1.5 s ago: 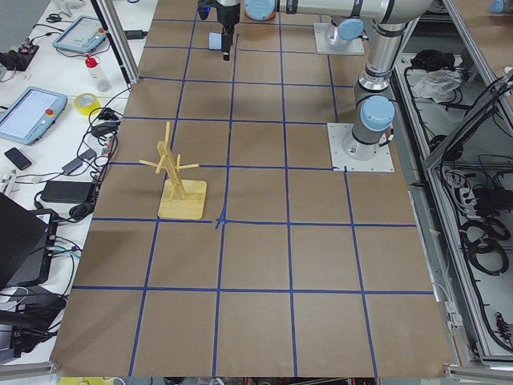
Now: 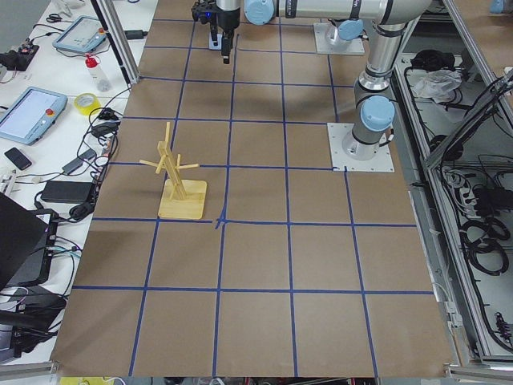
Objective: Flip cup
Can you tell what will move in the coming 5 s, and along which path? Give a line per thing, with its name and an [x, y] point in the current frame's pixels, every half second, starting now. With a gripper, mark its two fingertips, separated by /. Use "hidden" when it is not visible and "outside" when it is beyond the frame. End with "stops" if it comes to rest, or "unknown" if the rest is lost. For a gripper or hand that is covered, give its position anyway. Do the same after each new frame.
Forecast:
light blue cup: [216, 41] [216, 41] [216, 40] [216, 36] [216, 33] [219, 40] [223, 47] [227, 54] [232, 60] [233, 62] [234, 67]
robot's right gripper: [217, 45]/[217, 35] [215, 48]/[215, 38] [216, 49]/[216, 42] [216, 48]/[216, 44] [215, 41]/[215, 37] [216, 39]/[215, 35] [221, 50]/[218, 47] [233, 62]/[228, 60] [238, 67]/[233, 66] [239, 68]/[233, 67] [240, 72]/[234, 71]

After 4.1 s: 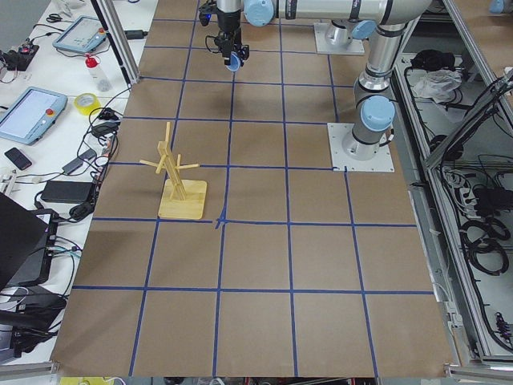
light blue cup: [232, 61] [234, 62] [234, 68] [234, 75] [235, 79] [235, 81] [236, 84] [236, 87] stops
robot's right gripper: [239, 67]/[233, 66] [239, 68]/[233, 67] [239, 72]/[233, 72] [237, 81]/[231, 81] [238, 84]/[232, 84] [239, 87]/[233, 87] [243, 92]/[232, 92] [245, 91]/[228, 93] [242, 83]/[223, 83] [240, 65]/[221, 64] [241, 39]/[222, 36]

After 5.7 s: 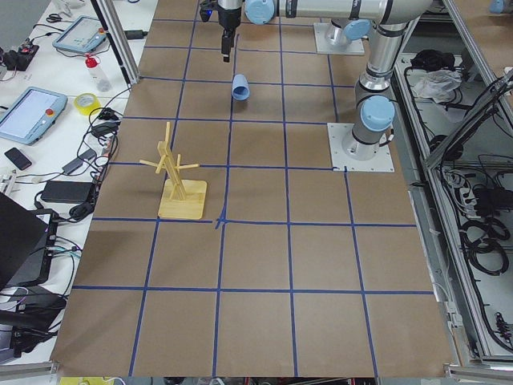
robot's left gripper: [227, 62]/[230, 49] [228, 64]/[232, 50] [230, 72]/[235, 56] [239, 79]/[243, 61] [238, 87]/[241, 69] [239, 91]/[242, 73] [240, 94]/[243, 75] [242, 93]/[243, 74] [242, 89]/[243, 73] [241, 78]/[242, 72] [241, 75]/[241, 72]
robot's right gripper: [237, 11]/[224, 2] [238, 10]/outside outside outside outside stops

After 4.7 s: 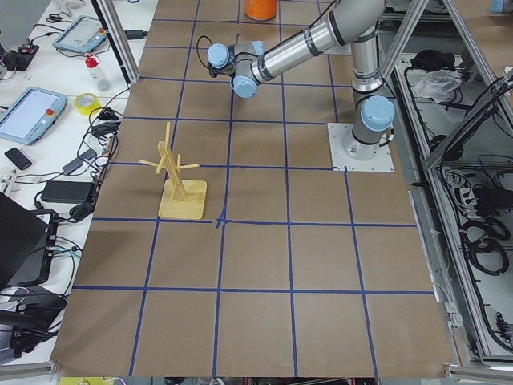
light blue cup: [239, 83] [234, 77] [228, 72] [217, 81] [206, 94] [195, 111] [194, 122] [193, 131] stops
robot's left gripper: [241, 76]/[241, 73] [238, 71]/[238, 70] [230, 64]/[230, 63] [220, 72]/[220, 71] [208, 91]/[209, 90] [198, 106]/[199, 105] [197, 118]/[197, 117] [199, 123]/[199, 122] [199, 123]/[200, 121] [191, 115]/[197, 105] [201, 85]/[207, 70]

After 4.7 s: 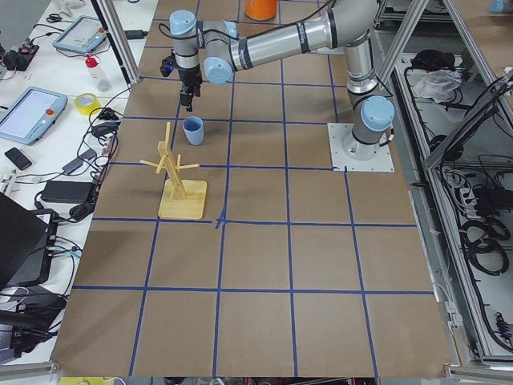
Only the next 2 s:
robot's left gripper: [192, 104]/[200, 90] [217, 65]/[222, 51] [248, 49]/[251, 34] stops

